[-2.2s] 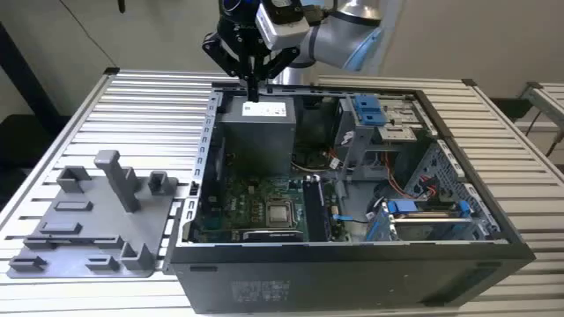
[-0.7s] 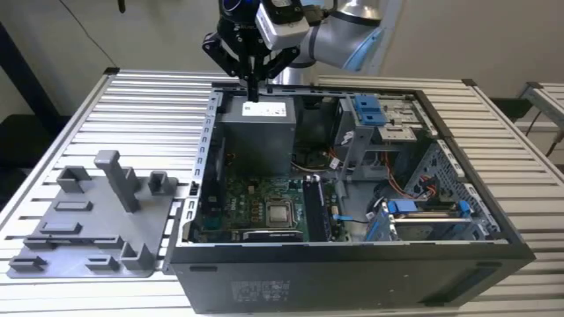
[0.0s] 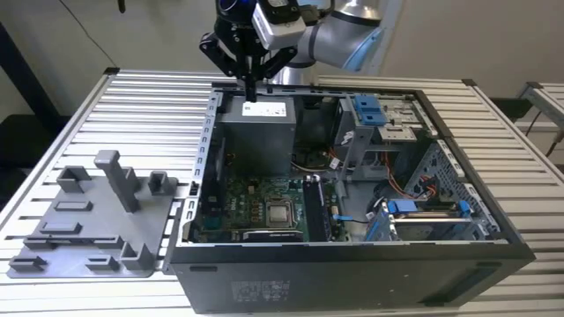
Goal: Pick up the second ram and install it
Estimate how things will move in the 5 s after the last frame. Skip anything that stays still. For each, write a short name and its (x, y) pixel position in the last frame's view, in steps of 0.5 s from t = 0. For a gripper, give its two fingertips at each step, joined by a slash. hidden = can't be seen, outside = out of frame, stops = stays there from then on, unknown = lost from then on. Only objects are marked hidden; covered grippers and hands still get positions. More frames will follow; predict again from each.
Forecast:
gripper: (250, 98)/(250, 97) (247, 98)/(247, 98) (245, 97)/(245, 97) (244, 97)/(244, 97) (243, 97)/(243, 97) (242, 98)/(242, 97) (240, 97)/(240, 97) (236, 97)/(236, 97) (226, 97)/(226, 97) (217, 97)/(216, 97) (208, 97)/(207, 97)

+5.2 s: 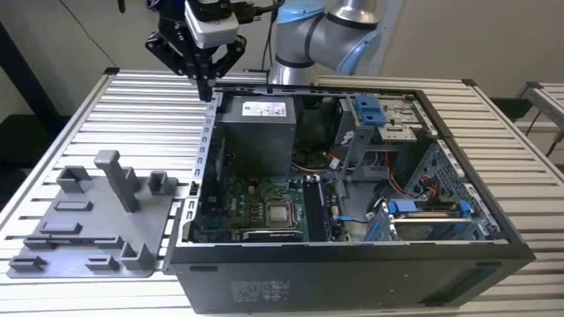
gripper: (204, 97)/(204, 97) (195, 97)/(194, 97) (184, 97)/(184, 97) (173, 97)/(173, 97) (162, 97)/(161, 97) (151, 97)/(150, 97) (140, 97)/(139, 97) (128, 97)/(127, 97) (116, 97)/(116, 97) (104, 97)/(104, 97) (94, 97)/(94, 97)

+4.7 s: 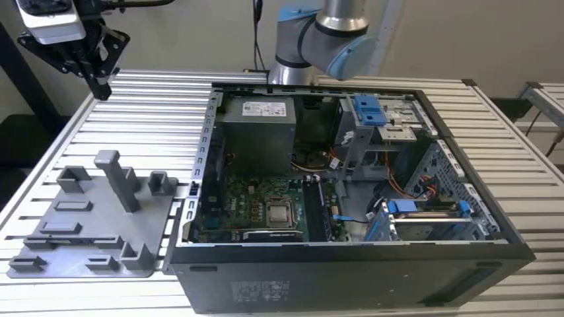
gripper: (100, 97)/(100, 97) (91, 97)/(91, 97) (84, 97)/(83, 97) (83, 97)/(83, 97) (83, 97)/(83, 97) (78, 97)/(78, 97) (66, 97)/(65, 97) (53, 97)/(53, 97) (52, 97)/(52, 97) (51, 98)/(51, 98) (48, 102)/(47, 102)

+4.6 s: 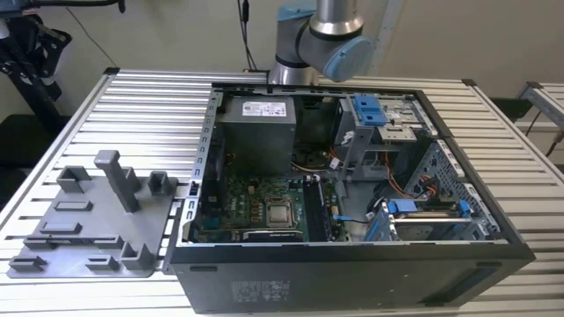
gripper: (51, 99)/(50, 99) (47, 103)/(47, 103) (43, 109)/(42, 109) (38, 114)/(38, 114) (34, 120)/(33, 120) (29, 126)/(29, 126) (25, 133)/(25, 133) (21, 140)/(21, 140) (17, 146)/(16, 146) (13, 154)/(12, 154) (17, 156)/(16, 156)

